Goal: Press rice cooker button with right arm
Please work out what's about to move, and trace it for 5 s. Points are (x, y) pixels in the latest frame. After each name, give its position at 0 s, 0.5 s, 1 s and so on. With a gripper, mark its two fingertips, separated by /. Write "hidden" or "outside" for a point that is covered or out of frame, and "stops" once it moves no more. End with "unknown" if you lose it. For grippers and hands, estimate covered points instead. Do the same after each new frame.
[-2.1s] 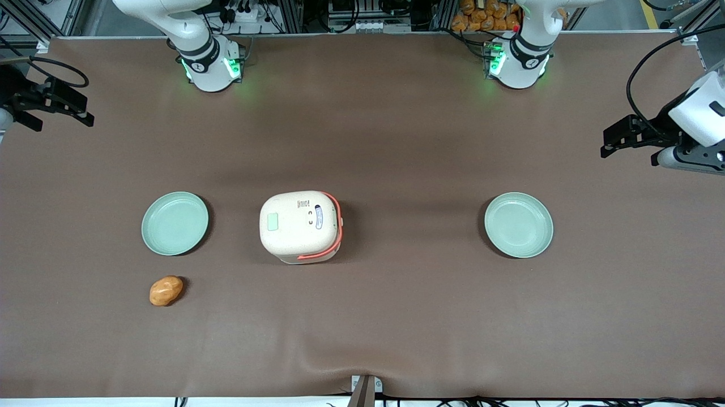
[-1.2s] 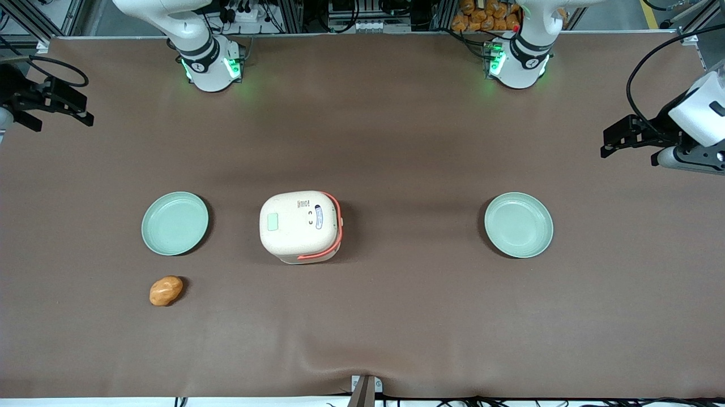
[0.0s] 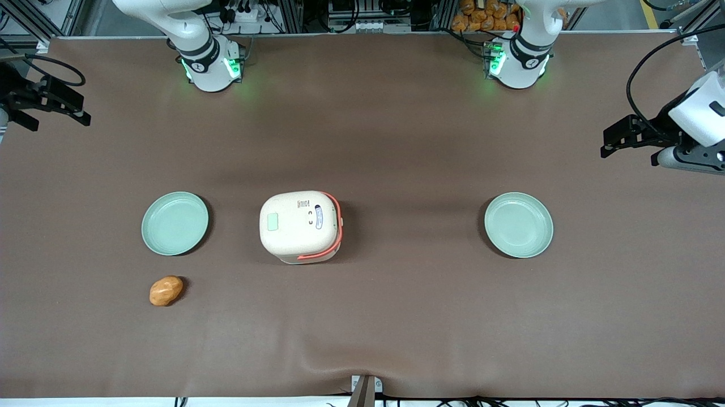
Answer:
gripper: (41, 127)/(89, 122) (44, 130)/(92, 125) (54, 131)/(101, 125) (88, 132)/(112, 128) (135, 136)/(135, 136) (188, 156)/(189, 156) (217, 177)/(218, 177) (247, 200)/(247, 200) (259, 217)/(260, 217) (264, 226)/(264, 226) (269, 224)/(270, 224)

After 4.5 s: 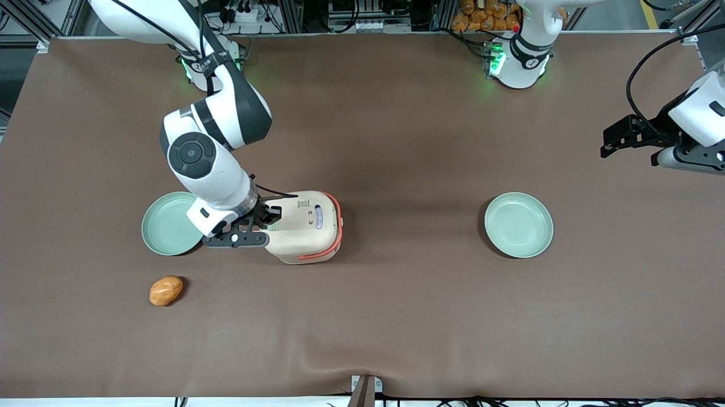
gripper: (264, 226)/(265, 226) (270, 224)/(270, 224) (272, 222)/(272, 222) (273, 223)/(273, 223) (274, 224)/(274, 224) (271, 217)/(273, 217) (205, 188)/(238, 189) (124, 164)/(168, 166) (53, 132)/(102, 132) (44, 128)/(90, 125) (43, 136)/(89, 132)

